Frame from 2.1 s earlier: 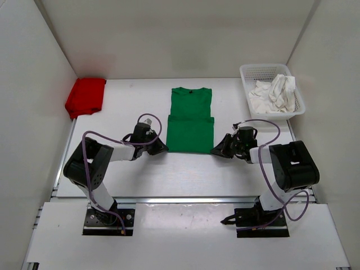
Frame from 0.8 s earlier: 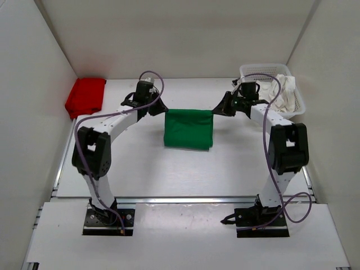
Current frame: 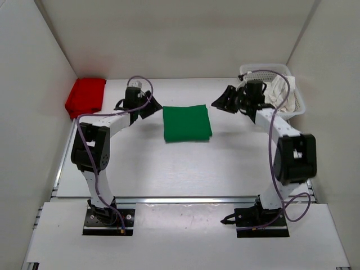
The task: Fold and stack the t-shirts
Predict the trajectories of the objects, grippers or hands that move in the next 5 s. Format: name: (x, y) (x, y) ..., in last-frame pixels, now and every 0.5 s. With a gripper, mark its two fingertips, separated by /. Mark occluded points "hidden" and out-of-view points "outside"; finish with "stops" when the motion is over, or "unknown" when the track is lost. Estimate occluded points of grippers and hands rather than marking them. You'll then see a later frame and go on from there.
green t-shirt: (187, 123) (190, 123) (174, 118) (118, 106) (95, 102) stops
white t-shirt: (273, 96) (273, 96) (273, 96) (273, 96) (273, 96) (273, 96) (273, 95) (273, 93) (271, 90) (243, 92) (209, 130)
robot's left gripper: (154, 112)/(162, 108) (172, 124)/(173, 123) (184, 105)/(184, 105) (93, 90)/(95, 84) (108, 110)/(113, 97) (124, 99)/(134, 89) (183, 141)/(196, 139) (179, 158)/(192, 157) (179, 152)/(191, 151) (153, 137)/(161, 129) (142, 130)/(151, 122)
robot's right gripper: (211, 105)/(216, 107) (210, 128)/(215, 130) (211, 136)/(216, 139) (206, 141)/(211, 143) (203, 147)/(207, 148) (208, 114)/(210, 114) (266, 88)/(278, 94) (275, 96)/(278, 97) (275, 61)/(277, 61) (227, 38)/(229, 37) (209, 94)/(210, 94)

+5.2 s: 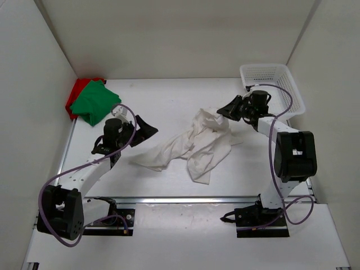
white t-shirt: (196, 145) (196, 144) (196, 145) (195, 144) (195, 143) (196, 144) (196, 144) (196, 144) (196, 140) (190, 124) (178, 107)
robot's left gripper: (146, 136)/(156, 130) (147, 142)/(152, 139) (146, 130)/(150, 128) (147, 129)/(151, 127) (150, 131)/(153, 129) (138, 117)/(142, 114) (140, 121)/(143, 119) (142, 124)/(145, 122) (142, 124)/(145, 122) (131, 112)/(134, 109) (135, 113)/(138, 110)
robot's right gripper: (217, 111)/(218, 111) (217, 111)/(228, 115) (173, 161)/(182, 160) (166, 155)/(175, 156) (187, 153)/(190, 153) (154, 157)/(164, 153) (173, 149)/(178, 147) (166, 159)/(175, 155) (169, 153)/(170, 153) (174, 56)/(176, 56) (240, 96)/(242, 95)

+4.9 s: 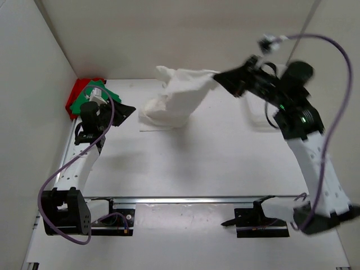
white t-shirt: (175, 98) (187, 136) (190, 145) (190, 145) (190, 145) (190, 145) (190, 145) (190, 145) (184, 135) (167, 111) (175, 122)
robot's left gripper: (132, 111)/(135, 108) (146, 139)/(150, 137) (149, 129)/(153, 126) (150, 132)/(154, 128) (149, 133)/(152, 130) (149, 130)/(151, 128) (150, 124)/(151, 123) (149, 128)/(151, 126) (151, 125)/(151, 125) (110, 56)/(110, 56) (119, 76)/(119, 76)
robot's right gripper: (213, 74)/(214, 74) (230, 156)/(231, 156) (229, 152)/(230, 153) (227, 151)/(228, 152) (226, 151)/(227, 152) (226, 151)/(227, 152) (225, 152)/(226, 152) (225, 152)/(226, 152) (223, 148)/(224, 149) (210, 74)/(211, 74) (222, 143)/(223, 144)

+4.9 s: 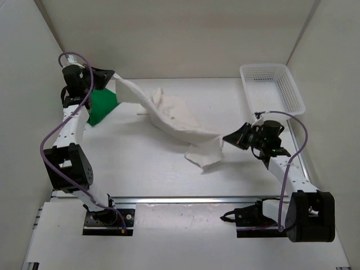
white t-shirt: (173, 121) (179, 125) (182, 127) (182, 127) (182, 127) (182, 127) (181, 122) (165, 85) (157, 98) (135, 96) (159, 114)
robot's left gripper: (112, 71)/(112, 71) (128, 77)/(128, 77) (134, 83)/(134, 83) (139, 86)/(139, 86) (139, 85)/(139, 85) (138, 84)/(138, 84) (143, 91)/(143, 91) (75, 29)/(75, 29) (93, 43)/(93, 43) (124, 14)/(124, 14) (141, 24)/(141, 24)
robot's right gripper: (223, 137)/(224, 137) (227, 134)/(229, 136) (222, 142)/(227, 144) (218, 171)/(224, 173) (218, 171)/(225, 172) (219, 171)/(222, 171) (228, 153)/(229, 154) (257, 43)/(260, 43) (238, 47)/(241, 47) (160, 102)/(162, 101) (162, 92)/(164, 91)

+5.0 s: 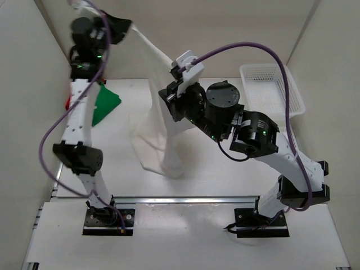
white t-shirt: (160, 115) (112, 96) (127, 102) (156, 134) (164, 138) (169, 132) (178, 123) (181, 120) (181, 120) (181, 120) (180, 115)
robot's left gripper: (131, 20)/(131, 20) outside (125, 1)/(125, 1) (171, 87)/(184, 83) (126, 136)/(128, 135) (139, 130)/(141, 129) (167, 96)/(171, 95) (127, 111)/(130, 109) (122, 123)/(131, 117) (116, 136)/(118, 133) (119, 130)/(121, 129)
robot's right gripper: (159, 92)/(161, 91) (111, 112)/(113, 110) (162, 71)/(164, 70) (235, 117)/(236, 117) (231, 129)/(232, 130) (231, 144)/(233, 144) (236, 154)/(238, 155) (234, 155)/(235, 156) (230, 154)/(232, 154) stops

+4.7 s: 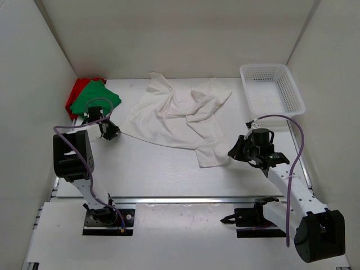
white t-shirt: (181, 120) (180, 112) (178, 103) (178, 89) (179, 69) (180, 50) (181, 106) (181, 119) (180, 126) (178, 122) (177, 116)
robot's left gripper: (117, 134)/(119, 131) (120, 130)/(120, 130) (112, 90)/(112, 90) (92, 43)/(92, 43) (118, 62)/(118, 62) (90, 25)/(90, 25) (110, 109)/(110, 109) (114, 142)/(114, 142) (115, 142)/(115, 142) (116, 130)/(116, 130) (116, 125)/(116, 125)
robot's right gripper: (228, 153)/(230, 153) (228, 153)/(230, 153) (242, 117)/(244, 117) (261, 35)/(264, 35) (244, 53)/(245, 54) (288, 4)/(290, 4) (245, 127)/(246, 128) (242, 160)/(244, 161) (240, 158)/(242, 159) (235, 124)/(237, 125) (233, 104)/(234, 105)

